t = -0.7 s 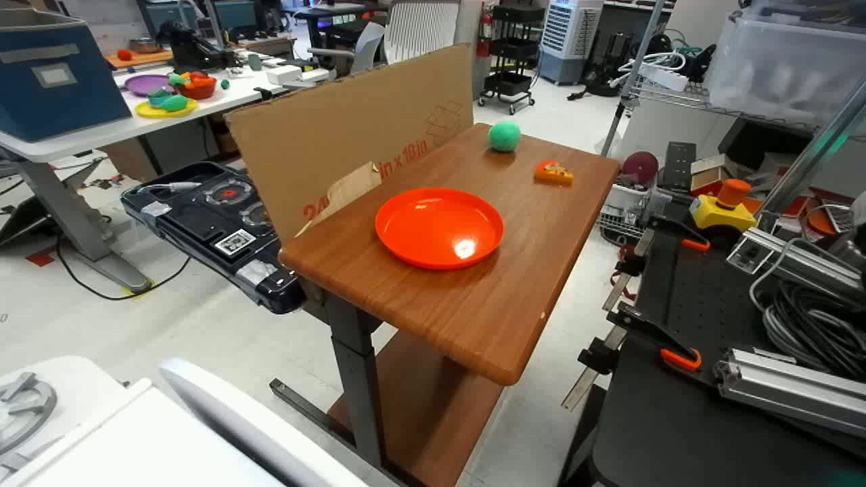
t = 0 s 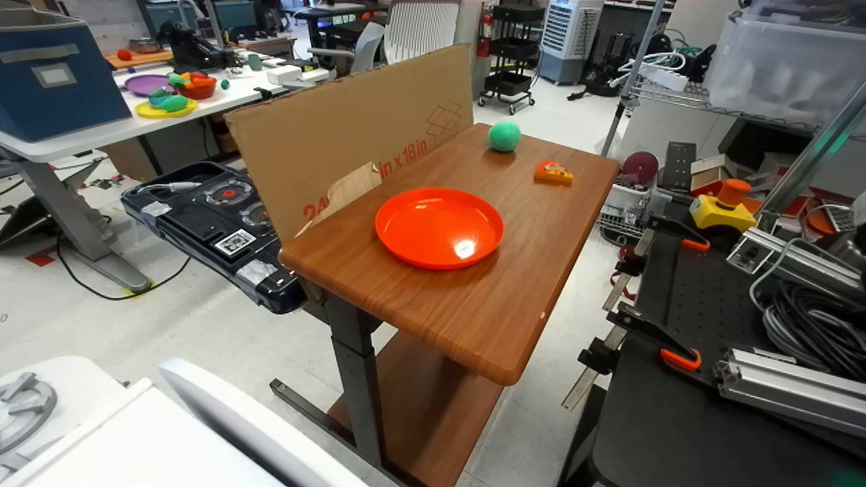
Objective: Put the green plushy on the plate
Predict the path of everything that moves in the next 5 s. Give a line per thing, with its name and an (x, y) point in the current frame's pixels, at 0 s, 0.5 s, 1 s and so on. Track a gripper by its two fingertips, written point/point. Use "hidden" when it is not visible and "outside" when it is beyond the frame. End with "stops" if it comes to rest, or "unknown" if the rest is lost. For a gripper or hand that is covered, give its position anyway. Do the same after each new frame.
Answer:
green plush ball: (505, 137) (505, 137) (505, 137) (505, 137) (505, 137) (505, 137) (504, 136) (500, 132) (475, 113) (446, 108) (455, 148)
gripper: outside outside (570, 2)/outside (529, 44)/(487, 40) (519, 83)/(479, 87) (533, 109)/(493, 120) (533, 118)/(495, 131) (517, 133)/(495, 141) (482, 114)/(473, 117) (441, 96)/(432, 98) (460, 152)/(453, 156)

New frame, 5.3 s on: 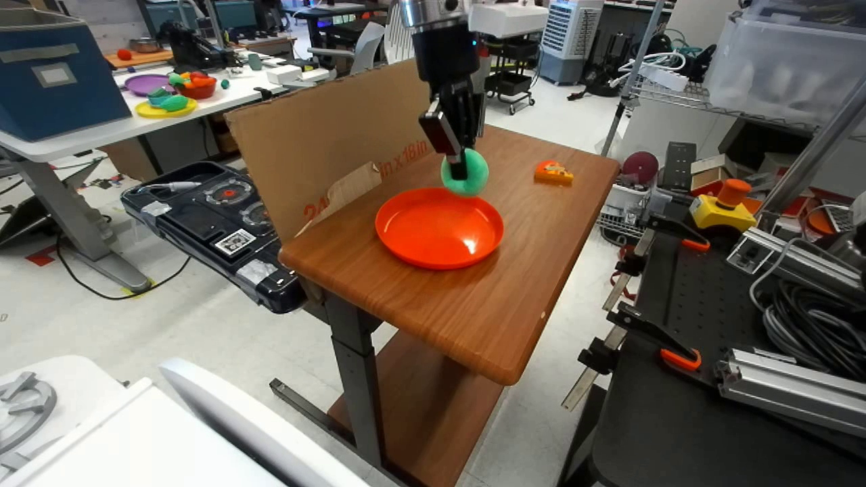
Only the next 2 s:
green plush ball: (464, 172) (476, 189) (464, 203) stops
gripper: (468, 172)/(462, 177) (481, 184)/(472, 195) (481, 170)/(463, 197) (497, 172)/(477, 200) (537, 146)/(516, 170)

